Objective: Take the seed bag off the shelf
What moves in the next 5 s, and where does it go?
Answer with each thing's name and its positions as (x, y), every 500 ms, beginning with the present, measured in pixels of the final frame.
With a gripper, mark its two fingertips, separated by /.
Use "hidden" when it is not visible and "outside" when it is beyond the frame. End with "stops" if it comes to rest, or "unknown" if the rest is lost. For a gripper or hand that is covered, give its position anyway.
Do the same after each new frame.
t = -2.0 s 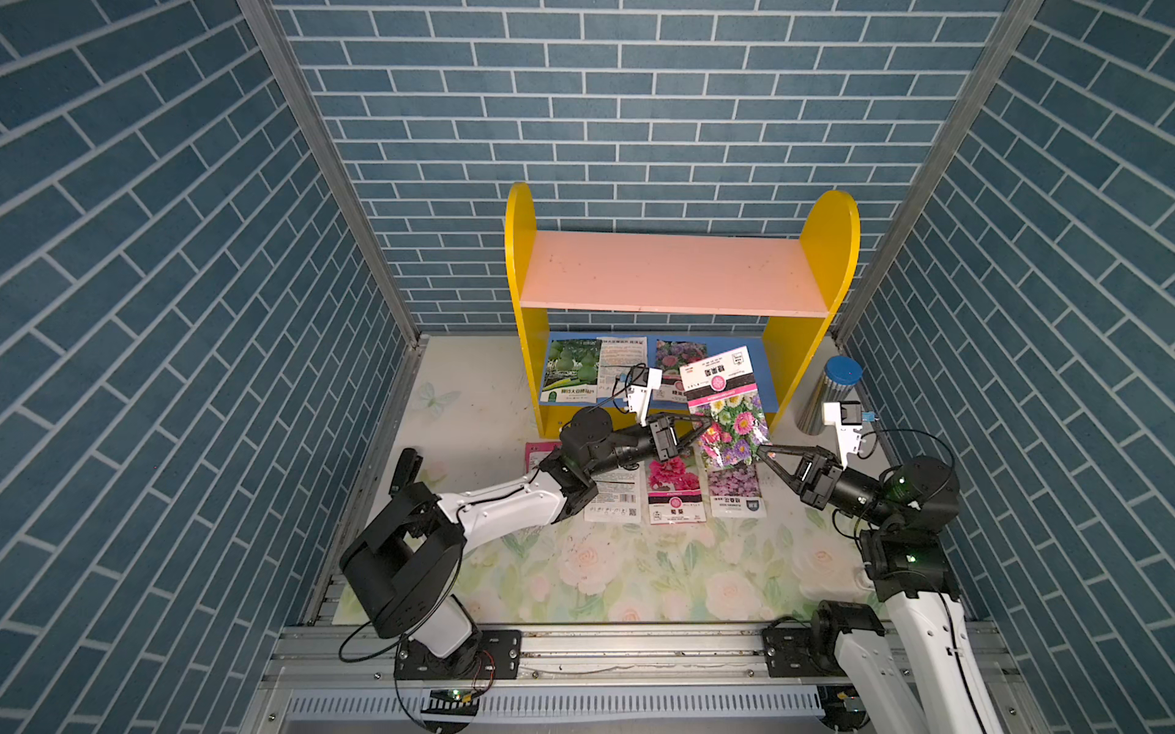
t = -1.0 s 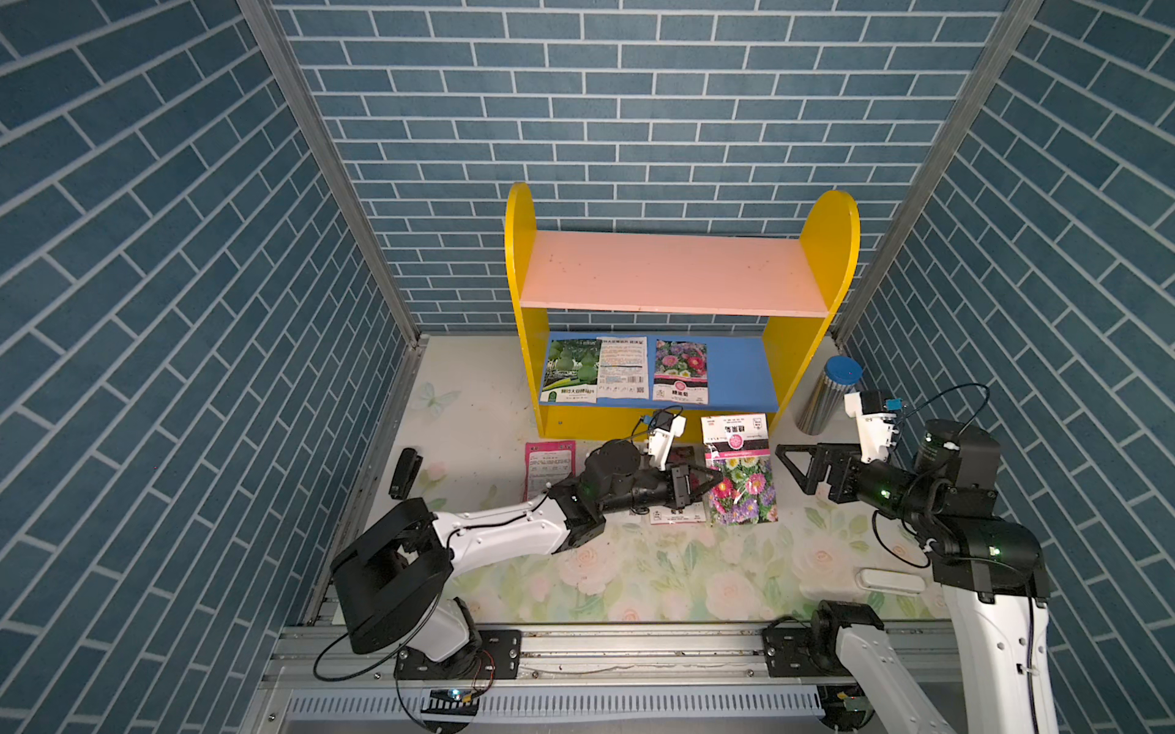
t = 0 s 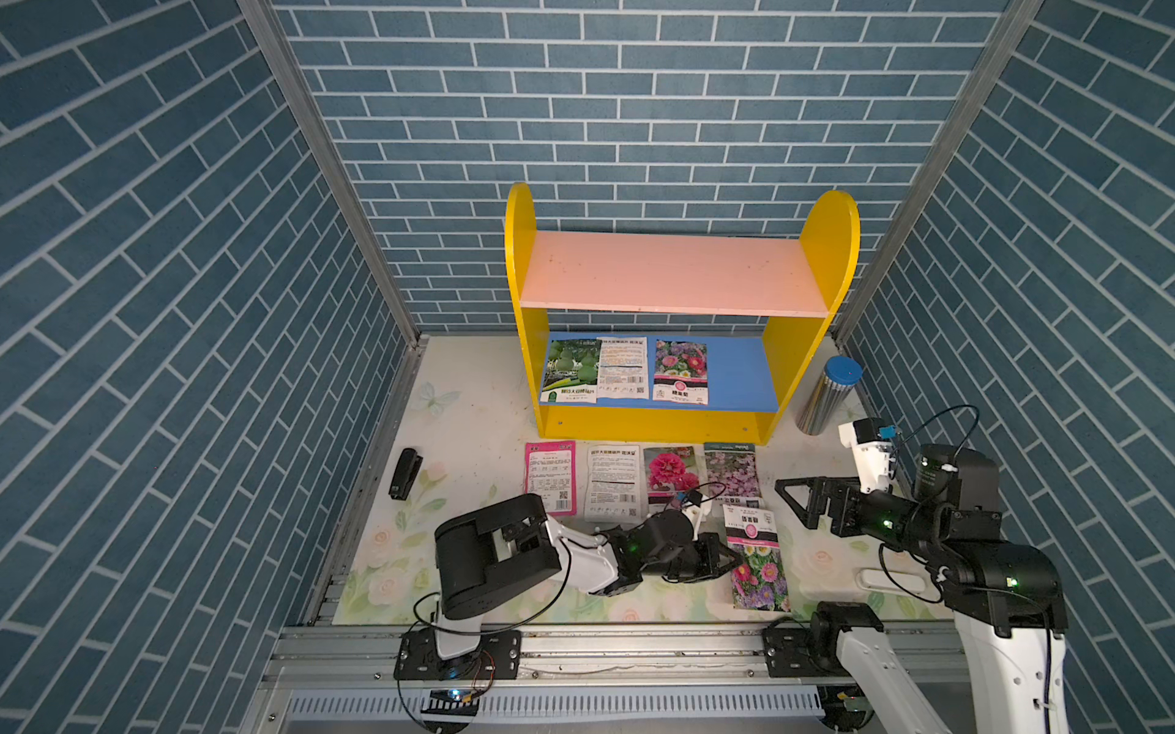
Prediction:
robot's left gripper: (739, 560)/(741, 560) (737, 566)/(739, 566) (736, 568)/(748, 566) (708, 559)/(742, 558) (673, 509)/(720, 521) (610, 451)/(658, 471) (575, 441)/(626, 461) stops
robot's right gripper: (777, 484)/(818, 484) (776, 486)/(818, 486) (776, 486)/(817, 486) (774, 484)/(814, 482) (754, 464)/(785, 461) (712, 435)/(748, 429) (690, 398)/(732, 391) (673, 373)/(713, 365) (667, 378)/(705, 369) (663, 397)/(701, 387) (672, 386)/(713, 377)

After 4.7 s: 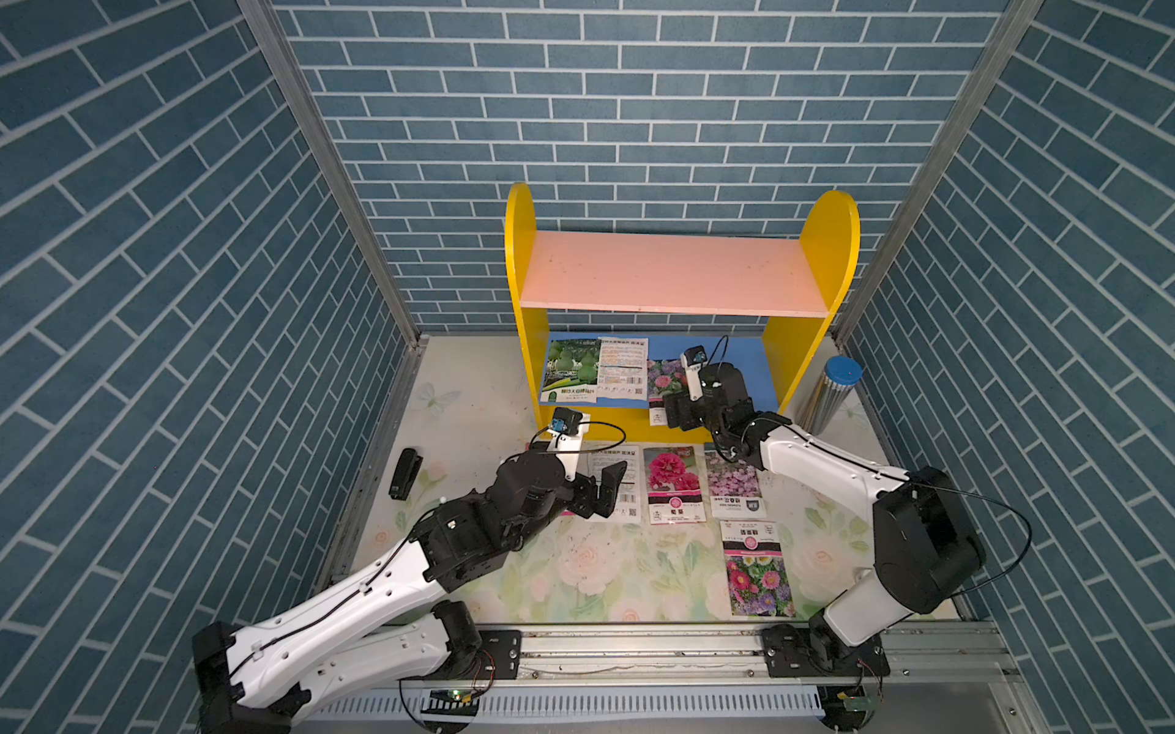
flower seed bag with white footer: (674, 391) (674, 391) (674, 391) (674, 391) (676, 389) (700, 388) (696, 401) (682, 420) (674, 440) (670, 461) (684, 526)
robot's left gripper: (575, 445)/(625, 465) (576, 446)/(626, 466) (582, 448)/(629, 471) (586, 456)/(632, 482) (591, 459)/(635, 483) (616, 461)/(656, 478) (636, 442)/(660, 455) (654, 435)/(670, 446) (657, 440)/(658, 441) (655, 464)/(656, 465) (672, 528)/(673, 528)
robot's right gripper: (664, 398)/(703, 387) (678, 386)/(716, 380) (687, 421)/(715, 422) (680, 419)/(701, 421) (697, 417)/(701, 417) (720, 420)/(721, 421) (722, 448)/(722, 447) (714, 467)/(714, 466) (711, 470)/(711, 469) (725, 461)/(753, 447) (738, 497)/(773, 484)

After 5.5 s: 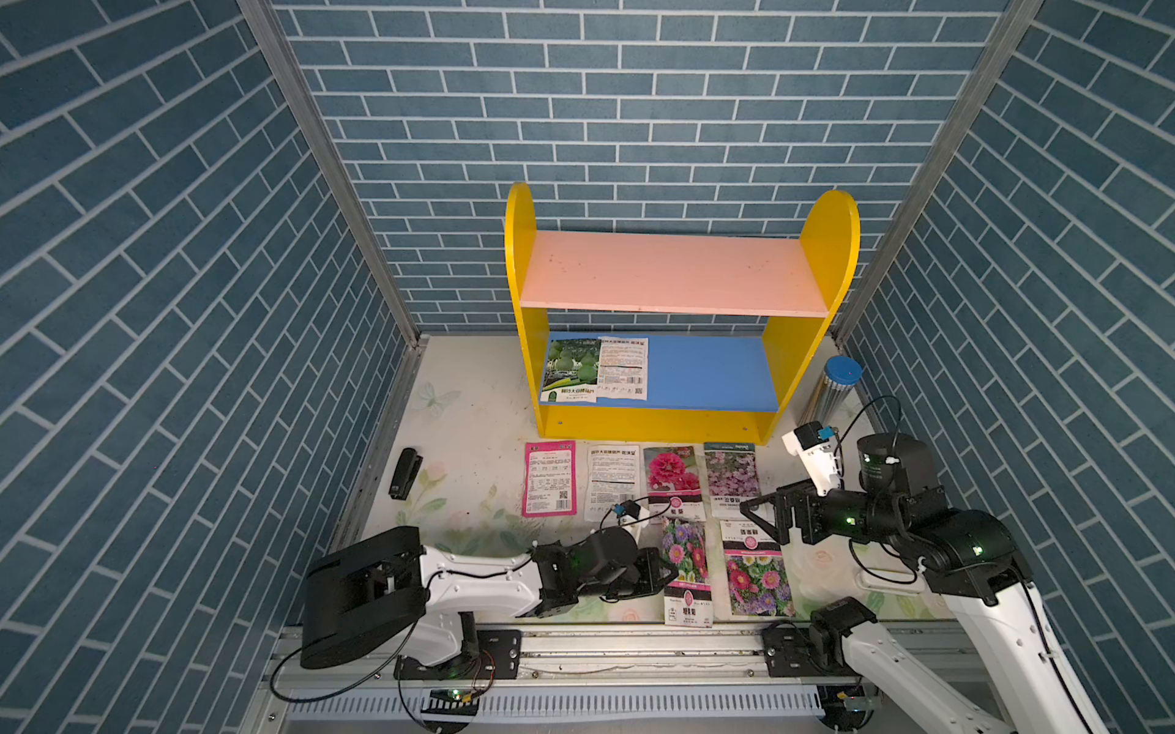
robot's left gripper: (675, 573)/(677, 573) (678, 572)/(680, 572) (670, 576)/(678, 575) (646, 563)/(677, 559) (618, 521)/(666, 529) (583, 477)/(632, 491) (560, 465)/(611, 479) (544, 462)/(595, 476) stops
robot's right gripper: (741, 507)/(777, 493) (744, 509)/(779, 494) (745, 511)/(780, 496) (743, 513)/(778, 498) (721, 487)/(752, 472) (670, 438)/(703, 425) (639, 395)/(679, 384) (609, 379)/(650, 366) (607, 384)/(647, 369) (627, 387)/(668, 374) (643, 396)/(685, 383)

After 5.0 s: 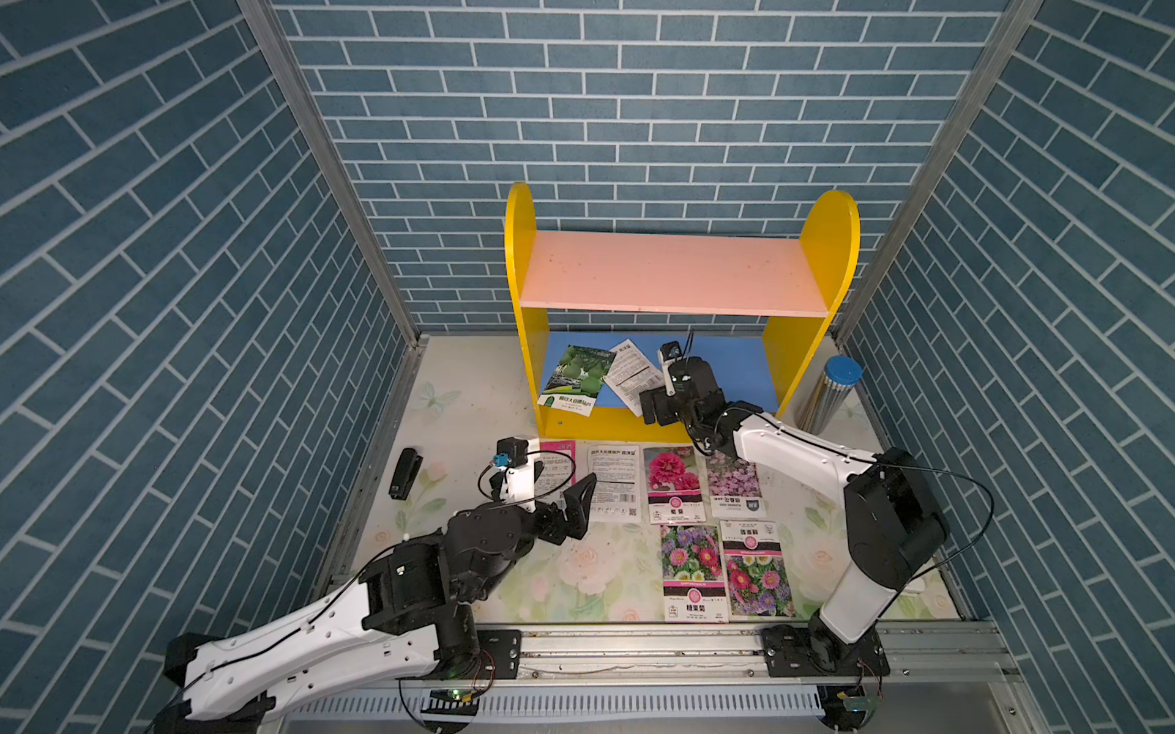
white seed bag with printed text: (635, 378) (635, 378) (635, 376) (652, 376) (672, 391) stops
robot's left gripper: (544, 465)/(596, 478) (545, 465)/(597, 478) (544, 465)/(595, 478) (542, 464)/(593, 477) (548, 464)/(599, 476) (598, 465)/(647, 476) (631, 450)/(667, 450) (662, 445)/(693, 440) (662, 435)/(689, 424) (671, 425)/(695, 414) (672, 422)/(695, 410)
robot's right gripper: (643, 396)/(685, 383) (637, 382)/(680, 369) (618, 385)/(656, 370) (641, 382)/(682, 374) (659, 395)/(701, 390) (672, 385)/(717, 380) (704, 437)/(747, 425) (709, 452)/(750, 438) (716, 455)/(757, 441) stops

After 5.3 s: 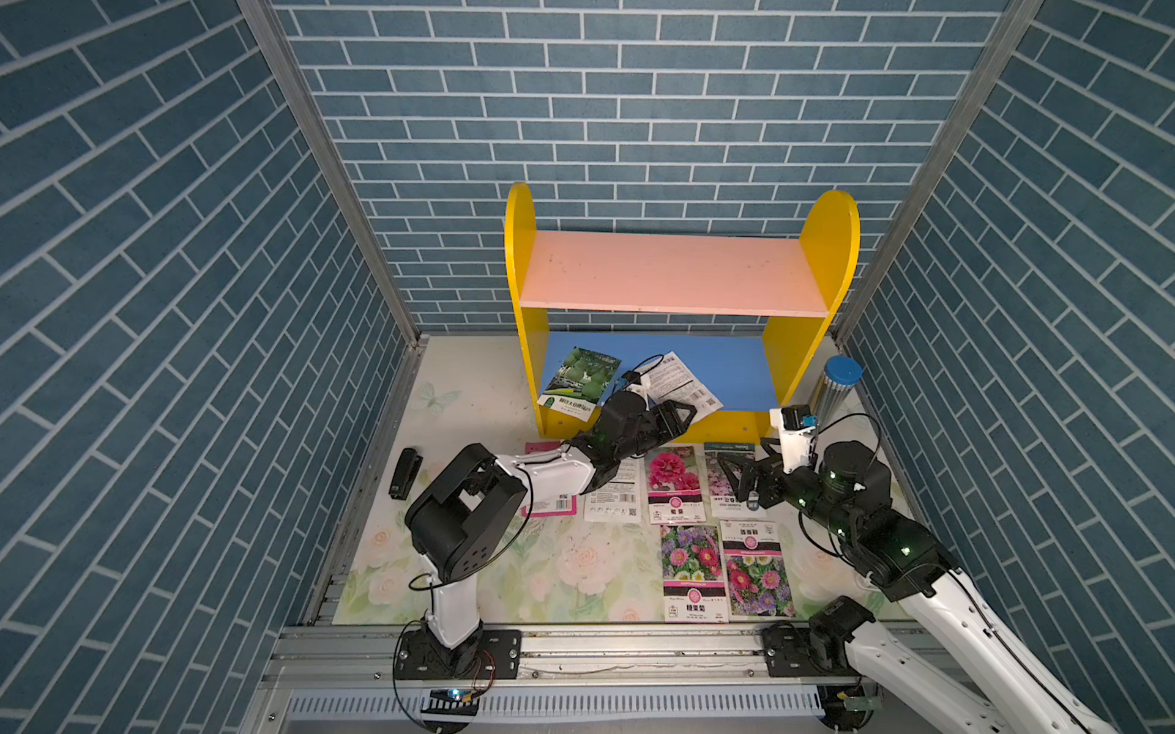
white seed bag with printed text: (678, 391) (681, 389) (684, 388) (688, 399) (691, 415) (693, 429) (695, 434) (697, 431) (699, 433) (679, 475) (642, 526)
robot's left gripper: (675, 419)/(694, 409) (685, 414)/(689, 411) (686, 420)/(688, 419) (677, 437)/(679, 437) (672, 456)/(674, 457) (669, 467)/(670, 468) (670, 472)/(671, 473) (672, 469)/(673, 470) (653, 446)/(678, 466) (597, 446)/(637, 467) (565, 464)/(608, 485)
robot's right gripper: (719, 456)/(761, 442) (721, 455)/(763, 441) (719, 453)/(759, 439) (723, 437)/(752, 428) (722, 435)/(729, 421) (724, 430)/(728, 419) (722, 428)/(724, 418) (720, 436)/(720, 434) (724, 435)/(724, 434) (695, 481)/(696, 481) (657, 532)/(657, 531)

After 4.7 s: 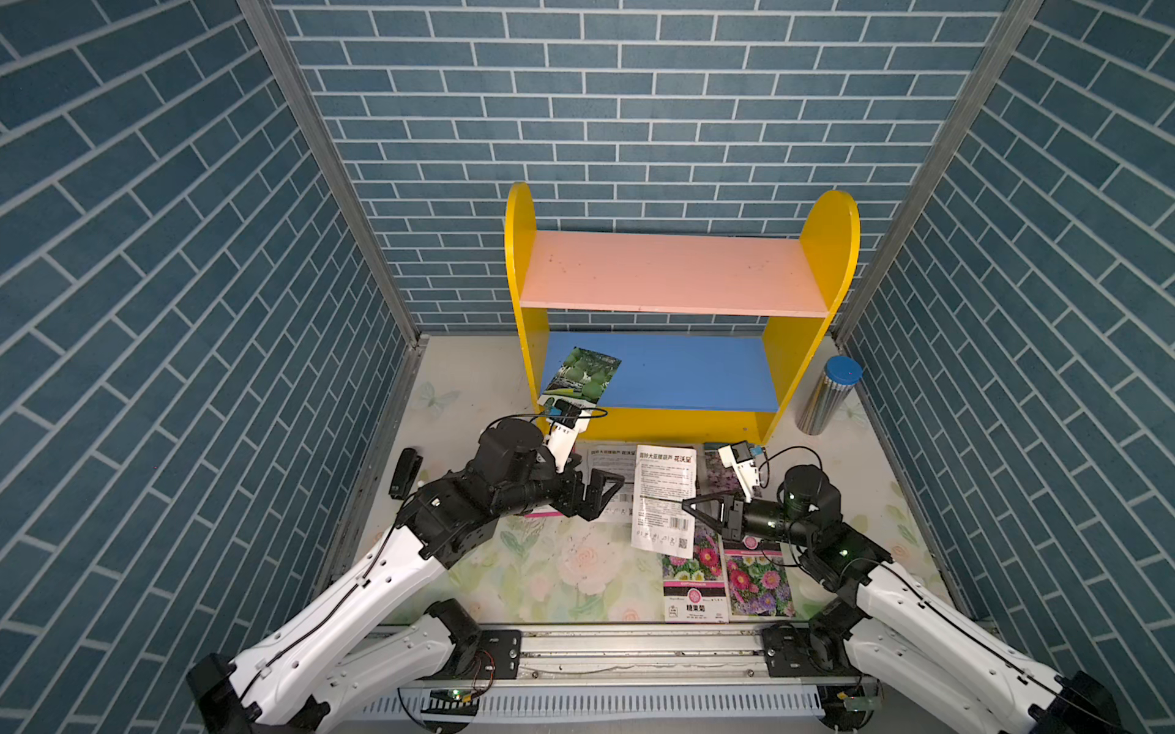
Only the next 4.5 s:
white seed bag with printed text: (665, 501) (626, 542) (613, 559) (613, 566) stops
robot's left gripper: (581, 459)/(622, 481) (562, 464)/(605, 484) (560, 468)/(604, 488) (560, 468)/(603, 487) (559, 470)/(602, 489) (556, 468)/(600, 486) (559, 437)/(607, 448) (576, 393)/(622, 398) (568, 384)/(610, 387) (574, 384)/(615, 384)
robot's right gripper: (683, 505)/(683, 505) (640, 549)/(641, 548) (630, 564)/(631, 564) (634, 568)/(635, 568) (632, 569)/(641, 568) (642, 559)/(657, 554) (631, 518)/(668, 490) (660, 479)/(700, 454) (668, 478)/(709, 457) (656, 480)/(695, 463)

